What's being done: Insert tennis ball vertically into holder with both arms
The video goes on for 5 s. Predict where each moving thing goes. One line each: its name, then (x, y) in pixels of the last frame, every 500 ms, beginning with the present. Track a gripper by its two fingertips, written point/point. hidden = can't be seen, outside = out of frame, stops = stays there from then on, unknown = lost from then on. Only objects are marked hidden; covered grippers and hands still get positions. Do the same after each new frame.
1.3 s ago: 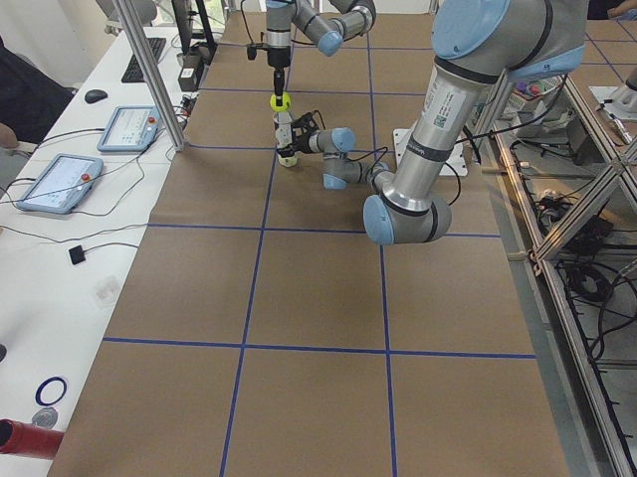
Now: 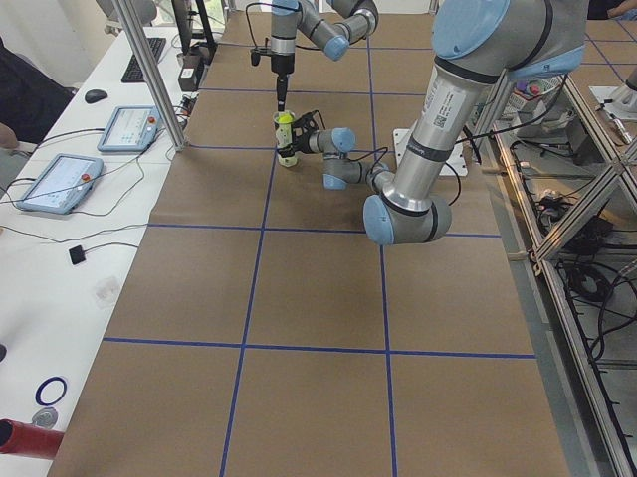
yellow tennis ball: (285, 121) (286, 136) (287, 146) (287, 146) (287, 146) (287, 146) hidden hidden hidden hidden (287, 146)
robot's left gripper: (278, 151)/(293, 140) (279, 151)/(294, 140) (280, 151)/(295, 140) (284, 156)/(299, 145) (305, 163)/(321, 151) (326, 167)/(343, 155) (303, 194)/(320, 180) (254, 230)/(270, 210) (223, 273)/(243, 250) (215, 297)/(234, 272) (212, 299)/(230, 272)
robot's right gripper: (279, 113)/(280, 105) (280, 111)/(281, 102) (280, 109)/(282, 101) (280, 108)/(281, 100) (276, 105)/(278, 97) (269, 86)/(273, 79) (274, 60)/(276, 55) (282, 47)/(280, 40) (287, 30)/(284, 23) (291, 25)/(289, 17) (294, 21)/(293, 13)

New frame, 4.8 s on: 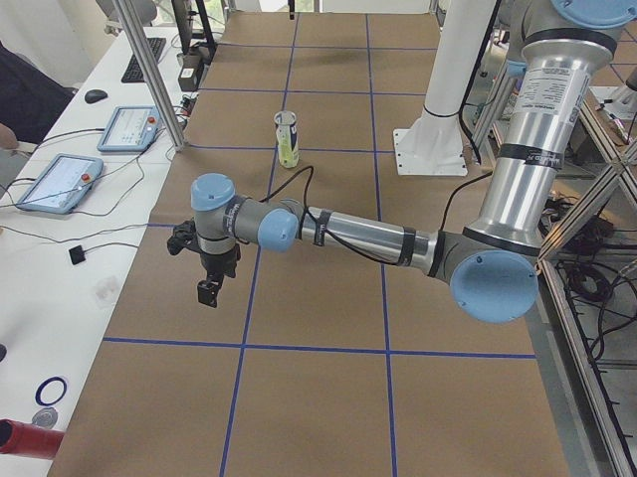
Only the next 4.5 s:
robot's left gripper: (214, 304)/(231, 278) (220, 311)/(237, 283) (234, 332)/(247, 302) (237, 328)/(250, 296) (256, 345)/(268, 312) (263, 352)/(275, 318) stops
robot's right gripper: (292, 22)/(291, 14) (296, 21)/(294, 13) (300, 21)/(299, 14) (302, 20)/(302, 13) (308, 18)/(308, 12) (309, 17)/(309, 10) (307, 11)/(307, 4) stops

